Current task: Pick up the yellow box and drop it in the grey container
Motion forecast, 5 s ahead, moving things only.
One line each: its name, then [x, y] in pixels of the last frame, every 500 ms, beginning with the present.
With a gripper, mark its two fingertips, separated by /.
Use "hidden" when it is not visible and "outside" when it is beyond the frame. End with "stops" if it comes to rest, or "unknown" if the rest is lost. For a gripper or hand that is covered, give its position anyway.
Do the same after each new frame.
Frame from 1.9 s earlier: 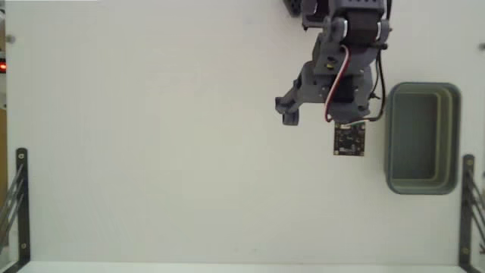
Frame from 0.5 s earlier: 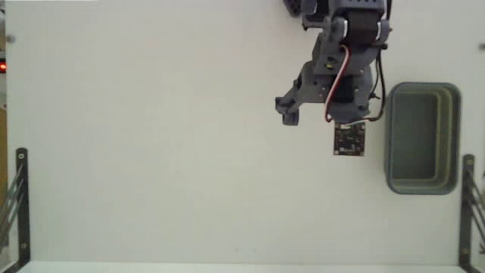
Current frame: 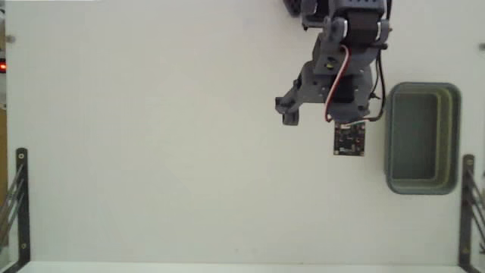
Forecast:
yellow box: hidden hidden hidden hidden hidden hidden hidden [197, 58] [188, 60] [184, 61] [184, 61]

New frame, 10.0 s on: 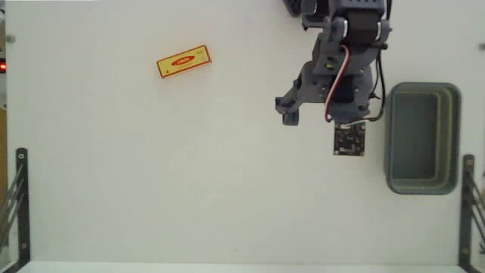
gripper: [330, 115]/[329, 54] [320, 115]/[324, 54] [281, 106]/[305, 51] [247, 85]/[288, 43] [219, 55]/[273, 30] [213, 46]/[270, 25] stops

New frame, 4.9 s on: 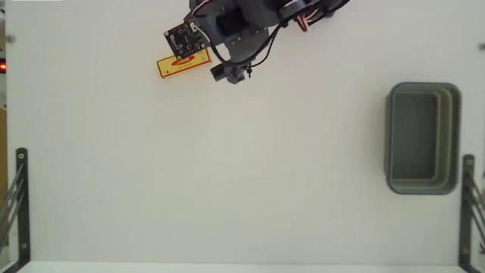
gripper: [213, 46]/[270, 25] [203, 53]/[261, 32] [198, 57]/[256, 34] [197, 59]/[253, 38] [199, 61]/[253, 40] [200, 61]/[252, 41] stops

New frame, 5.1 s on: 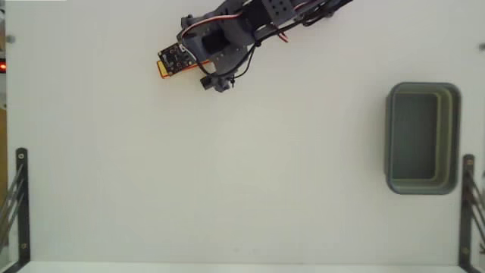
gripper: [200, 62]/[249, 43] [199, 63]/[247, 45] [199, 63]/[245, 46] [199, 63]/[243, 47] [199, 64]/[240, 48] [198, 64]/[237, 49] [198, 64]/[235, 50] [198, 65]/[232, 51] [198, 65]/[230, 52] [197, 65]/[227, 53] [197, 65]/[225, 55]

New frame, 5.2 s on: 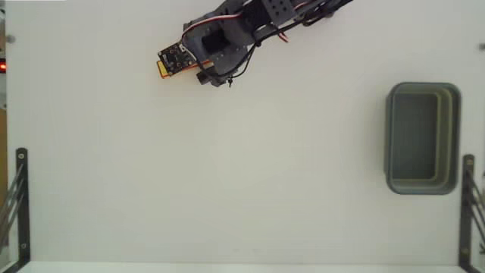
gripper: [197, 65]/[224, 55] [197, 65]/[221, 56] [197, 66]/[218, 57] [196, 66]/[216, 58] [196, 66]/[213, 59] [196, 66]/[211, 60] [196, 66]/[209, 61] [196, 66]/[207, 62] [196, 66]/[206, 62] [196, 66]/[205, 62] [200, 63]/[209, 60]

